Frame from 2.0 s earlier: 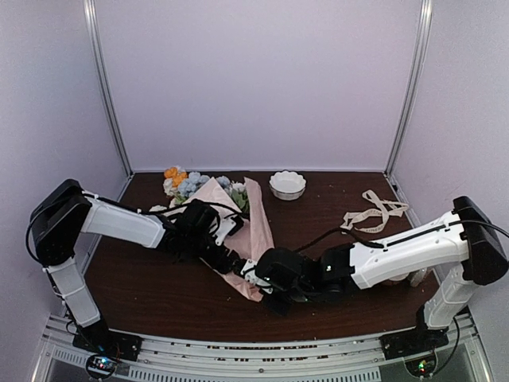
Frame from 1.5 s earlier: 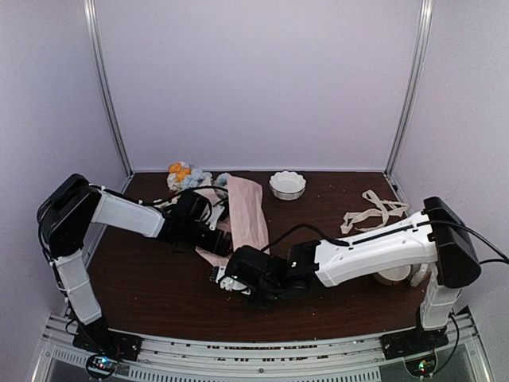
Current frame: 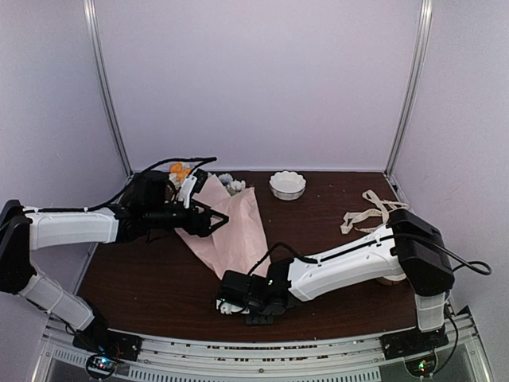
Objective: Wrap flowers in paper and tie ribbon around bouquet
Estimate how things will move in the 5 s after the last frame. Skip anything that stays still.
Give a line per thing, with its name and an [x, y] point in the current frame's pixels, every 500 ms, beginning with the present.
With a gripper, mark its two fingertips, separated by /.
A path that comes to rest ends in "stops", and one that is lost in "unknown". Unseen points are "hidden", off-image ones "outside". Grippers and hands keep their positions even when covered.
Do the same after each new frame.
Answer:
pink wrapping paper: [229, 230] [229, 232] [228, 235] [228, 237] [222, 234] [216, 230] [210, 227] [210, 227] [208, 228] [217, 238] [225, 247]
bunch of artificial flowers: [204, 201] [204, 201] [204, 201] [204, 201] [200, 198] [197, 196] [193, 193] [193, 193] [193, 194] [198, 201] [203, 208]
robot's left gripper: [212, 211]/[227, 219] [203, 220]/[203, 220] [200, 235]/[200, 235] [205, 213]/[205, 213] [189, 222]/[189, 222] [190, 222]/[190, 222] [188, 216]/[188, 216] [187, 216]/[187, 216] [185, 218]/[185, 218] [188, 226]/[188, 226] [200, 230]/[200, 230]
robot's right gripper: [252, 303]/[252, 303] [251, 302]/[251, 301] [252, 299]/[254, 282] [238, 239]/[248, 231] [237, 246]/[246, 239] [210, 273]/[218, 265] [218, 274]/[227, 266] [231, 245]/[251, 247] [226, 250]/[226, 250] [236, 261]/[236, 261] [260, 280]/[265, 280]

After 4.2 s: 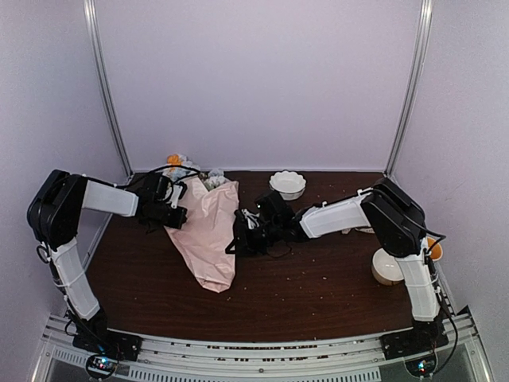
pink wrapping paper: [207, 228] [222, 242] [222, 247] [210, 242] [208, 237] stops
bunch of artificial flowers: [192, 194] [200, 204] [202, 207] [198, 202] [196, 200] stops
robot's left gripper: [184, 220]/[184, 220] [193, 231]/[193, 231] [197, 220]/[197, 220] [189, 227]/[189, 227] [187, 225]/[188, 225] [162, 200]/[182, 201] [174, 247]/[191, 242] [189, 245]/[189, 245] stops
robot's right gripper: [227, 252]/[227, 252] [246, 269]/[246, 269] [264, 287]/[274, 285] [246, 249]/[256, 247] [200, 294]/[206, 290] [205, 293]/[211, 290] [205, 293]/[211, 290] [208, 291]/[214, 288] [327, 190]/[340, 190] [341, 225]/[356, 223] [339, 233]/[352, 232]

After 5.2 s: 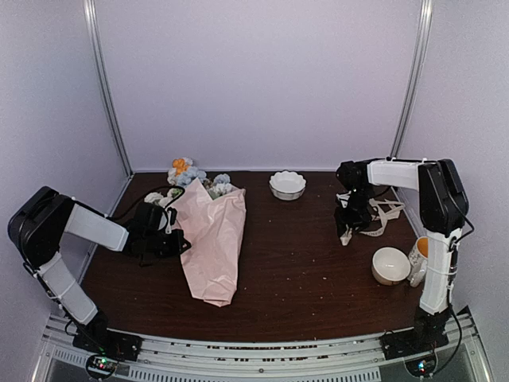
cream printed ribbon: [373, 216] [374, 217] [354, 217] [310, 242] [286, 243] [341, 211] [348, 217] [299, 246] [276, 261] stops
robot's right gripper: [340, 235]/[353, 233] [344, 240]/[358, 237] [326, 216]/[326, 216] [356, 140]/[356, 139] [295, 178]/[296, 178] [415, 101]/[415, 102] [301, 126]/[302, 126] [216, 300]/[233, 276] [225, 232]/[249, 233] [216, 252]/[236, 258] [207, 250]/[224, 258]

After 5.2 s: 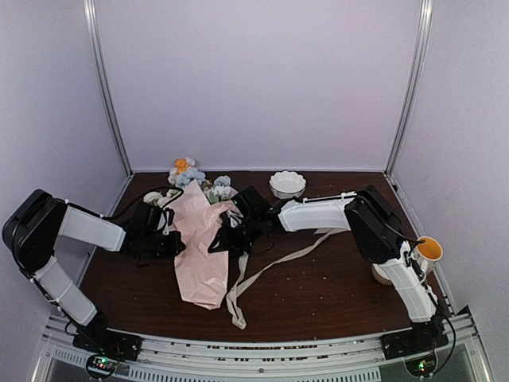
pink wrapping paper: [203, 240] [201, 239] [202, 238] [203, 237] [203, 237] [205, 236] [206, 236] [206, 234] [206, 230] [208, 227] [216, 227]
cream printed ribbon: [276, 261] [276, 261] [276, 261] [276, 261] [276, 261] [276, 261] [276, 261] [272, 265] [265, 271] [259, 275] [256, 268]
robot's left gripper: [184, 248]/[185, 248] [175, 249]/[183, 248] [216, 238]/[228, 247] [244, 265]/[253, 277] [240, 274]/[248, 284] [237, 271]/[245, 281] [234, 279]/[238, 284] [235, 283]/[235, 283] [225, 291]/[225, 291] [197, 315]/[197, 315] [153, 280]/[153, 280]
robot's right gripper: [210, 251]/[217, 255] [213, 250]/[213, 251] [215, 247]/[215, 247] [218, 247]/[218, 247] [219, 248]/[219, 248] [220, 249]/[220, 249] [221, 250]/[221, 250] [221, 250]/[222, 250] [222, 247]/[223, 248] [225, 233]/[225, 233] [233, 232]/[233, 232]

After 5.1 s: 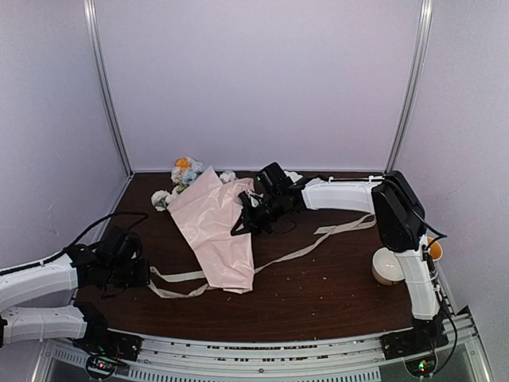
pink wrapping paper: [217, 227] [227, 240] [227, 244] [228, 247] [233, 251] stops
bunch of artificial flowers: [197, 197] [205, 205] [206, 207] stops
cream printed ribbon: [256, 267] [251, 256] [242, 255] [267, 253] [269, 255] [269, 255] [270, 253] [262, 249] [238, 252] [231, 254] [231, 253]
robot's left gripper: [148, 275]/[148, 275] [121, 236]/[121, 236] [129, 191]/[129, 191] [228, 207]/[228, 207] [235, 241]/[235, 241] [237, 241]/[237, 241] [237, 241]/[237, 241] [237, 240]/[237, 240] [227, 229]/[227, 229] [216, 215]/[216, 215] [219, 213]/[219, 213]
robot's right gripper: [234, 233]/[234, 233] [247, 249]/[247, 249] [246, 256]/[246, 256] [244, 259]/[244, 259] [260, 241]/[268, 243] [355, 218]/[375, 221] [364, 233]/[365, 233] [324, 153]/[324, 153] [238, 224]/[238, 224] [219, 230]/[219, 231] [222, 227]/[229, 229]

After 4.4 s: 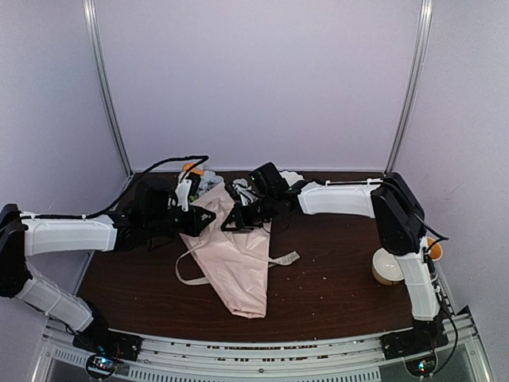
robot's left gripper: [215, 216]/[215, 216] [219, 212]/[219, 212] [220, 215]/[220, 215] [226, 205]/[226, 205] [230, 209]/[230, 209] [225, 213]/[228, 214] [219, 216]/[219, 217] [213, 215]/[217, 217] [197, 212]/[207, 219] [204, 218]/[207, 221] [208, 217]/[208, 217]
robot's right gripper: [223, 229]/[223, 229] [219, 231]/[226, 232] [223, 213]/[231, 216] [221, 215]/[229, 218] [226, 223]/[232, 224] [233, 225]/[233, 225] [232, 230]/[237, 230] [221, 224]/[231, 224] [223, 230]/[231, 230] [225, 230]/[225, 230] [218, 225]/[225, 226]

